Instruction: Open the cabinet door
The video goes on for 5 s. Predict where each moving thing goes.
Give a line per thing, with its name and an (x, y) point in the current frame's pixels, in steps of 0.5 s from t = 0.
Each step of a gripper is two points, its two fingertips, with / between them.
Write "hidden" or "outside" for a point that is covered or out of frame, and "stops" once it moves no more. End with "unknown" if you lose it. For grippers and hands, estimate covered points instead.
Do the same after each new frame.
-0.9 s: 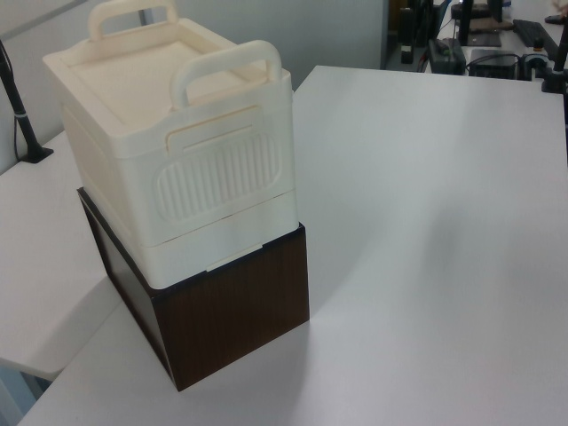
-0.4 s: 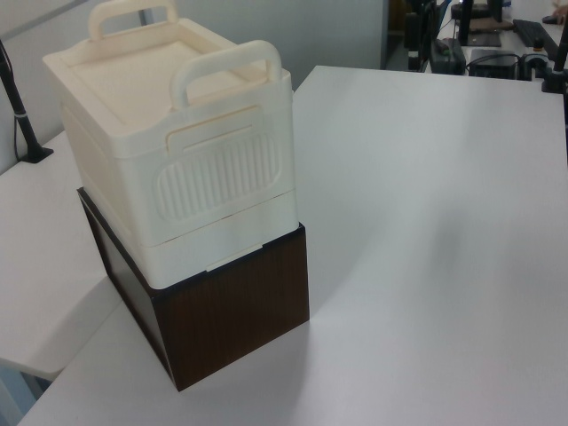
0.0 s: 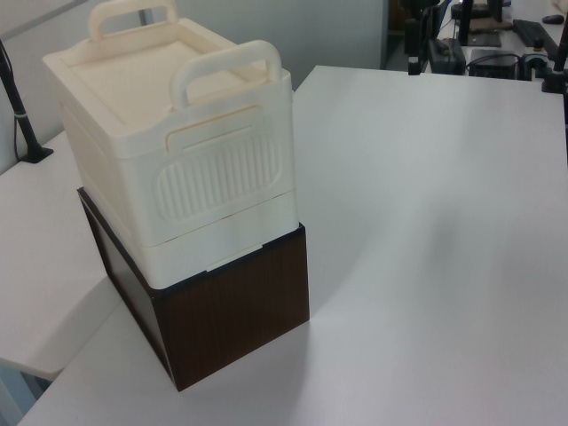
gripper: (424, 62)/(416, 76) (399, 66)/(395, 76) (372, 70)/(381, 82) (338, 81)/(352, 96) (317, 114)/(330, 130) (293, 127)/(301, 140) (283, 132)/(290, 144) (283, 134)/(289, 145) (281, 137)/(283, 141) (289, 135)/(291, 139) (333, 115)/(336, 118)

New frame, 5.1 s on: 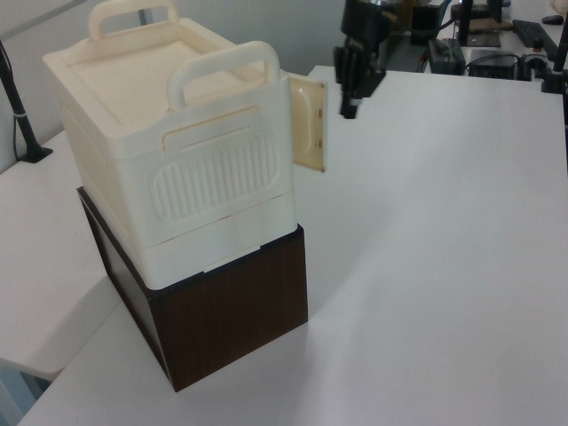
cream plastic cabinet door: (261, 110) (250, 116) (251, 115) (253, 115) (254, 114) (255, 114) (265, 106) (271, 93) (258, 78) (248, 73) (252, 74)
gripper: (345, 115)/(349, 119) (370, 87)/(377, 94) (386, 79)/(396, 93) (355, 70)/(369, 88) (316, 69)/(325, 91) (295, 93)/(295, 119) (301, 66)/(297, 90) (318, 41)/(309, 67) (335, 7)/(322, 32) (372, 59)/(361, 77) (428, 48)/(413, 63)

